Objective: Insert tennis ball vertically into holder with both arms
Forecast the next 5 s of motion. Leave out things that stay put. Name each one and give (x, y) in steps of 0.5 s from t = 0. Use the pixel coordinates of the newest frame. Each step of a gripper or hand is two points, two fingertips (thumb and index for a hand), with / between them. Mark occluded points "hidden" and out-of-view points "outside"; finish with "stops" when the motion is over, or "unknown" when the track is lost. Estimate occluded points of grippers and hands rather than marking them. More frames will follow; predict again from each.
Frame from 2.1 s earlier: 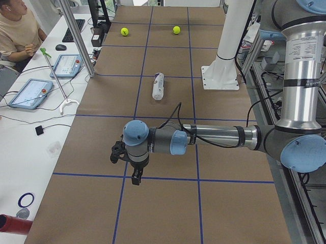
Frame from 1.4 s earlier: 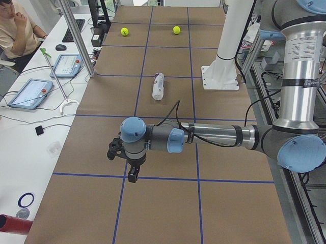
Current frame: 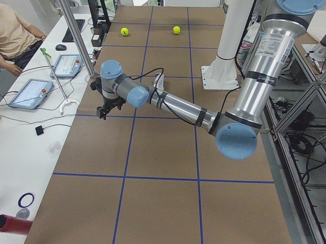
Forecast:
hand on the left: (19, 69)/(22, 73) (34, 61)/(37, 62) (48, 54)/(52, 52) (59, 48)/(63, 44) stops
hand on the right: (42, 37)/(45, 40) (34, 25)/(35, 26) (25, 13)/(24, 12) (18, 3)/(16, 1) stops
robot's left gripper: (105, 111)/(119, 104) (115, 79)/(129, 77) (131, 66)/(144, 67) (145, 69)/(156, 71) (150, 72)/(161, 74) (151, 75)/(163, 76) (154, 77)/(165, 78) stops

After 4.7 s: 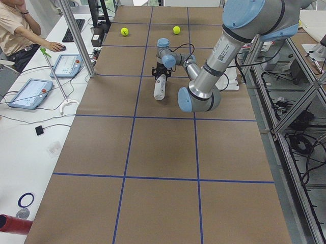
clear tennis ball can: (160, 86) (159, 74) (157, 62) (154, 52) (147, 47) (146, 51) (148, 57) (149, 63) stops
robot's left gripper: (156, 79)/(166, 80) (156, 76)/(164, 76) (150, 57)/(159, 58) (149, 37)/(158, 36) (141, 33)/(150, 31) (135, 42)/(144, 39) (141, 51)/(149, 47) (142, 54)/(150, 50) stops

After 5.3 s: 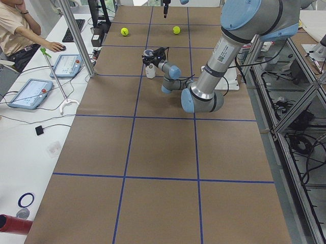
yellow tennis ball: (176, 30) (176, 30) (176, 30) (174, 30) (165, 31) (156, 33) (149, 34) (147, 37) (148, 43) (150, 53) (152, 63)
robot's right gripper: (165, 17)/(166, 13) (174, 26)/(174, 22) (176, 30)/(177, 25) (178, 33)/(178, 28) (173, 35)/(173, 31) (159, 36)/(160, 33) (150, 35)/(153, 32) (145, 41)/(149, 38) (147, 46)/(151, 43) stops

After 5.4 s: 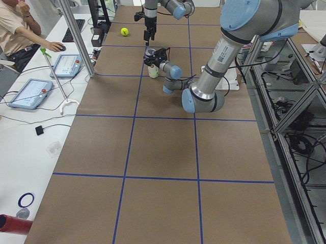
yellow tennis ball: (124, 32) (124, 32) (124, 32) (124, 32) (124, 32) (124, 31) (123, 30) (124, 30) (133, 32) (141, 35) (149, 37)
hand on the left: (60, 49)/(64, 46) (56, 40)/(60, 39) (52, 31)/(56, 32) (42, 19)/(47, 20) (31, 7)/(36, 7) (26, 2)/(31, 1) (27, 2)/(33, 1) (28, 2)/(34, 2) stops
hand on the right: (18, 7)/(18, 3) (22, 6)/(23, 2) (26, 5)/(27, 1) (27, 5)/(29, 1) (28, 5)/(30, 1) (28, 5)/(31, 1) (29, 5)/(32, 1) (29, 5)/(33, 1) (30, 6)/(34, 2) (31, 6)/(36, 2) (32, 6)/(37, 3)
robot's right gripper: (146, 44)/(150, 38) (139, 33)/(140, 27) (131, 34)/(132, 28) (128, 33)/(127, 25) (126, 33)/(125, 25) (127, 35)/(125, 27) (126, 32)/(124, 27) (122, 32)/(122, 27) (125, 32)/(127, 28) (140, 34)/(142, 31) (149, 39)/(152, 36)

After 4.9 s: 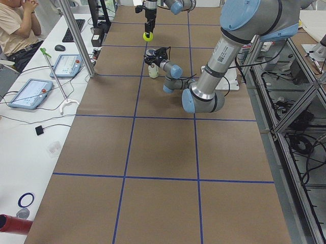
yellow tennis ball: (148, 37) (151, 40) (152, 52) (152, 66) (153, 67) (153, 67) hidden hidden hidden hidden (153, 67)
hand on the left: (30, 3)/(36, 3) (30, 3)/(36, 3) (30, 3)/(36, 3) (30, 3)/(36, 3) (29, 3)/(36, 3) (29, 2)/(35, 3) (29, 2)/(35, 3) (28, 2)/(34, 3) (23, 2)/(29, 2) (16, 2)/(21, 1) (12, 2)/(16, 0)
hand on the right: (32, 6)/(37, 3) (32, 6)/(38, 3) (32, 6)/(38, 3) (32, 6)/(38, 3) (32, 6)/(37, 3) (31, 6)/(37, 3) (31, 6)/(36, 3) (31, 6)/(35, 3) (29, 5)/(31, 2) (26, 5)/(26, 1) (24, 5)/(22, 1)
robot's left gripper: (144, 56)/(154, 51) (145, 58)/(155, 53) (145, 58)/(155, 53) (145, 58)/(155, 53) (145, 57)/(155, 52) (145, 53)/(155, 48) (144, 50)/(154, 45) (137, 54)/(148, 50) (121, 71)/(133, 67) (103, 98)/(117, 91) (95, 127)/(109, 116)
robot's right gripper: (148, 38)/(151, 35) (152, 41)/(155, 38) (152, 45)/(155, 42) (151, 45)/(155, 40) (150, 44)/(154, 39) (144, 38)/(147, 32) (139, 25)/(139, 19) (140, 15)/(139, 10) (150, 7)/(149, 2) (154, 5)/(154, 1) (155, 5)/(154, 0)

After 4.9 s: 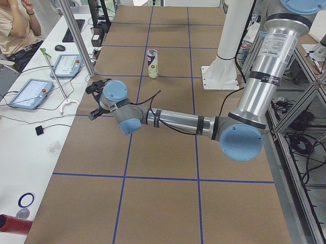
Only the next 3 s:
hand on the left: (11, 2)/(15, 0) (14, 2)/(19, 0) (25, 16)/(29, 17) (37, 36)/(40, 39) (37, 42)/(41, 45) (38, 47)/(42, 50) (38, 47)/(42, 50)
hand on the right: (24, 5)/(22, 1) (24, 6)/(22, 2) (26, 14)/(22, 11) (29, 26)/(25, 24) (36, 32)/(36, 33) (43, 37)/(44, 40) (43, 36)/(45, 39)
robot's left gripper: (95, 117)/(109, 108) (108, 155)/(117, 140) (123, 177)/(127, 160) (124, 178)/(127, 161) (127, 177)/(130, 160) (133, 178)/(135, 160) (134, 178)/(137, 160)

